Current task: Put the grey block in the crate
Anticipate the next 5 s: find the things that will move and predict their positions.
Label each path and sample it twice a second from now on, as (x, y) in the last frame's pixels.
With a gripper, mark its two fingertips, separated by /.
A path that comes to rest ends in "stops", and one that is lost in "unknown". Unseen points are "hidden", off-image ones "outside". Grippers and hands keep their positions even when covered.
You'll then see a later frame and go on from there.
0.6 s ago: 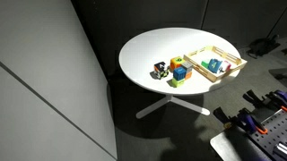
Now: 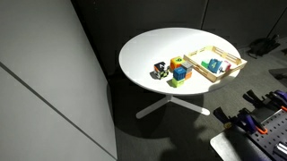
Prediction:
gripper: outside outside (272, 15)/(259, 22) (248, 24)/(236, 30) (237, 28)/(225, 34) (234, 29)/(223, 35) (231, 30)/(220, 36) (220, 38)/(209, 44) (209, 48)/(199, 53) (200, 53)/(190, 58) (195, 56)/(185, 61)

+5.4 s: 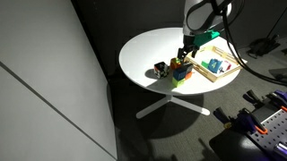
grey block: (187, 67) (187, 67) (187, 67) (187, 66) (190, 64) (199, 58) (213, 53) (222, 52) (215, 53) (207, 50) (209, 50)
gripper: (193, 57)/(183, 63) (191, 59)/(181, 65) (191, 60)/(181, 65) (189, 61)/(183, 65) (191, 58)/(185, 62) (201, 52)/(194, 55) (217, 47)/(209, 50) (229, 44)/(220, 47) (231, 40)/(217, 44) (225, 34)/(212, 37) (229, 31)/(215, 33)

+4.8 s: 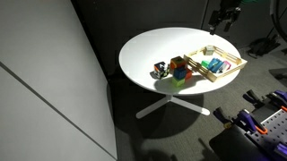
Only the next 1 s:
gripper: (226, 32)/(213, 35) (234, 27)/(220, 30) (241, 18)/(226, 22)

